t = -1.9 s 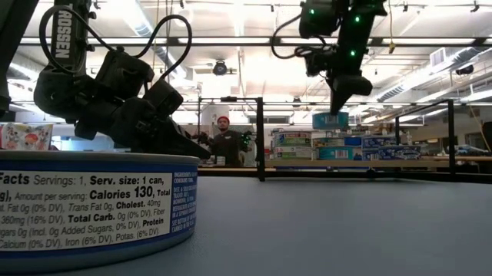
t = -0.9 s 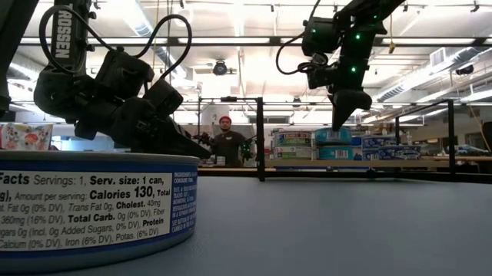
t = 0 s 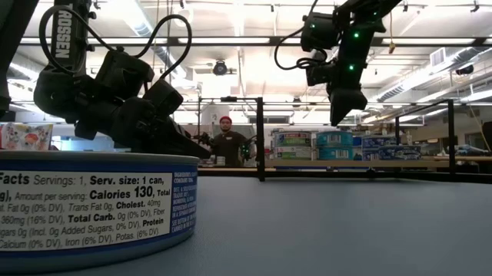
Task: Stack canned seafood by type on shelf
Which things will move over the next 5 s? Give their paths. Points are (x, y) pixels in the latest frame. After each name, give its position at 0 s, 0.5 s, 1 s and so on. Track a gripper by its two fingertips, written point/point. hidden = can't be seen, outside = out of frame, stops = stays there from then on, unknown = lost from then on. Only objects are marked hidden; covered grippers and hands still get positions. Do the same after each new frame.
robot's right gripper: (333, 125)/(332, 121) (342, 126)/(342, 126) (343, 141)/(343, 141) (340, 139)/(340, 139) (345, 127)/(344, 126) (327, 91)/(327, 92) (276, 65)/(275, 70) (246, 88)/(246, 103) (201, 102)/(206, 117) (198, 114)/(204, 134) (175, 108)/(188, 131)

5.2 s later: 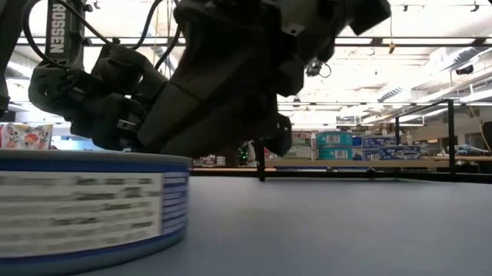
dark blue tuna can: (81, 211) (77, 211) (74, 212) (75, 212) (76, 212) (116, 204) (183, 193) (280, 182) (319, 179) (323, 179) (323, 179)
robot's right gripper: (153, 139)/(170, 159) (162, 150)/(178, 167) (164, 151)/(180, 169) (159, 146)/(176, 166) (164, 150)/(180, 169) (158, 161)/(175, 179) (211, 169)/(221, 178) (299, 169)/(302, 167) (336, 151)/(337, 147) (307, 116)/(310, 116) (296, 110)/(298, 111)

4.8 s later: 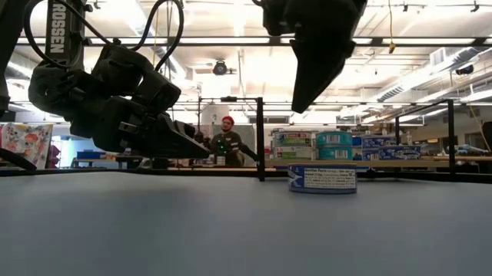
dark blue tuna can: (323, 179) (323, 179) (323, 179) (323, 179) (323, 179) (323, 179) (323, 179) (323, 179) (297, 179) stops
robot's left gripper: (206, 154)/(206, 154) (206, 154)/(206, 154) (206, 154)/(206, 154) (207, 154)/(206, 154) (207, 153)/(207, 153) (207, 153)/(207, 153) (206, 151)/(206, 151) (227, 145)/(227, 145) (234, 155)/(234, 155) stops
robot's right gripper: (297, 110)/(299, 111) (296, 109)/(299, 111) (295, 109)/(298, 110) (292, 104)/(293, 105) (287, 103)/(289, 103) (279, 99)/(281, 99) (319, 96)/(317, 97) (373, 156)/(373, 156) (332, 154)/(332, 154) (319, 120)/(310, 119) (321, 175)/(311, 167)

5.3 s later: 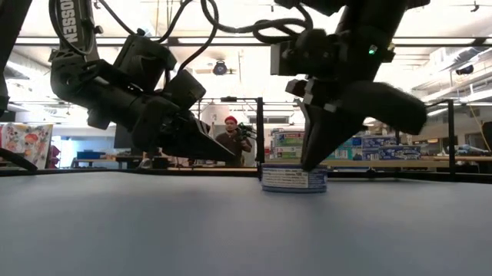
dark blue tuna can: (294, 178) (301, 157) (300, 117) (341, 97) (372, 98) (394, 122) (385, 157) (390, 176) (390, 176) (388, 176) (380, 171)
robot's right gripper: (309, 172)/(308, 171) (315, 144)/(315, 144) (303, 91)/(303, 91) (342, 78)/(342, 78) (375, 78)/(375, 78) (393, 104)/(393, 104) (395, 115)/(395, 115) (384, 121)/(384, 121) (391, 151)/(391, 149) (398, 173)/(396, 170) (399, 173)/(398, 173)

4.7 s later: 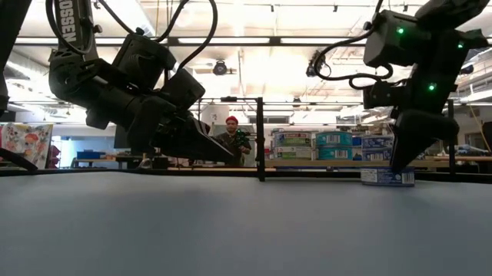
dark blue tuna can: (387, 176) (375, 167) (363, 158) (351, 150) (407, 178) (413, 178) (411, 178) (398, 170) (397, 168) (413, 176) (413, 176)
robot's right gripper: (397, 174)/(396, 172) (398, 164)/(398, 164) (375, 127)/(375, 127) (346, 117)/(346, 117) (359, 135)/(359, 135) (411, 150)/(413, 150) (408, 170)/(409, 170) (400, 164)/(400, 164) (391, 133)/(391, 133) (394, 121)/(396, 121) (412, 162)/(412, 160)

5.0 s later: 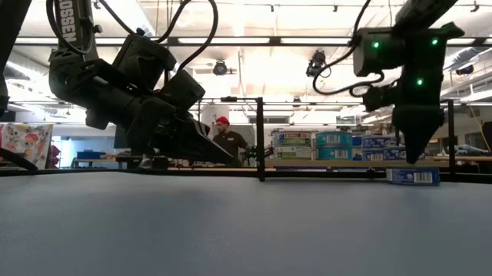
dark blue tuna can: (413, 176) (412, 176) (399, 156) (388, 127) (391, 123) (399, 134) (402, 140) stops
robot's left gripper: (231, 160)/(231, 160) (231, 160)/(231, 160) (231, 160)/(231, 160) (231, 160)/(231, 160) (231, 160)/(231, 160) (231, 160)/(231, 160) (231, 160)/(231, 160) (232, 157)/(232, 157) (234, 148)/(234, 148) (236, 104)/(236, 104) (223, 77)/(222, 77)
robot's right gripper: (412, 162)/(412, 160) (416, 177)/(415, 174) (397, 145)/(397, 145) (384, 108)/(384, 108) (391, 104)/(391, 104) (396, 121)/(396, 121) (395, 133)/(395, 132) (390, 126)/(392, 122) (336, 91)/(337, 91) (307, 77)/(307, 77) (313, 68)/(313, 68)

